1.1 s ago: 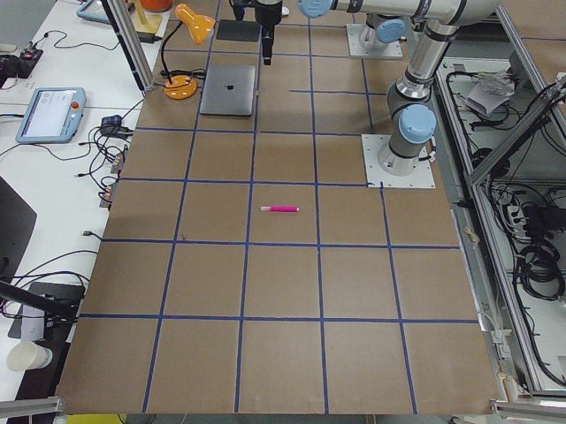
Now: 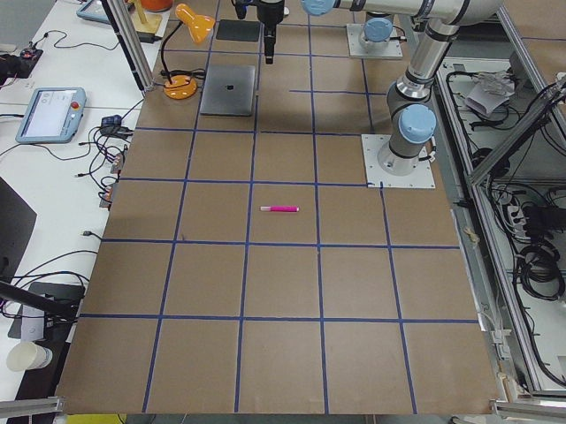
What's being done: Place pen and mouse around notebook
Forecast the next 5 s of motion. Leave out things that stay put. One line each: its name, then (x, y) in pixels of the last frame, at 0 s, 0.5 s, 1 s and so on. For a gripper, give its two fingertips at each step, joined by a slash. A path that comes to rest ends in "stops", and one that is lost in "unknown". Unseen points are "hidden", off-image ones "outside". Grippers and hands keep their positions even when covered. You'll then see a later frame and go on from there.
pink pen: (279, 208) (279, 208) (279, 208) (279, 208) (279, 208) (279, 208) (279, 208) (279, 207) (274, 186) (266, 157) (259, 127)
white computer mouse: (279, 11) (279, 11) (279, 11) (279, 11) (279, 11) (273, 9) (264, 5) (249, 19) (243, 25) stops
right gripper: (269, 64)/(269, 58) (273, 95)/(272, 89) (276, 127)/(275, 120) (279, 166)/(279, 158) (282, 205)/(282, 195) (283, 216)/(283, 208) (282, 213)/(282, 208) (281, 211)/(281, 206) (277, 188)/(276, 184) (271, 157)/(268, 154) (264, 126)/(260, 124)
left gripper: outside outside (279, 7)/(279, 1) (279, 11)/(279, 4) (279, 14)/(278, 7) (273, 13)/(272, 6) (264, 10)/(264, 3) (248, 23)/(248, 16) (242, 26)/(242, 18) (242, 22)/(242, 15) (242, 18)/(242, 11)

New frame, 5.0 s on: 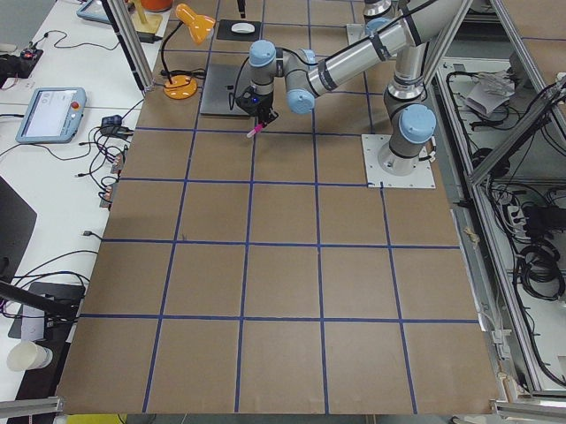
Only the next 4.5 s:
pink pen: (259, 127) (271, 107) (281, 88) stops
right gripper: (264, 126)/(260, 124) (275, 105)/(270, 104) (285, 87)/(280, 86) (287, 88)/(280, 87) (288, 87)/(280, 86) (285, 81)/(281, 78) (282, 75)/(282, 70) (279, 70)/(282, 64) stops

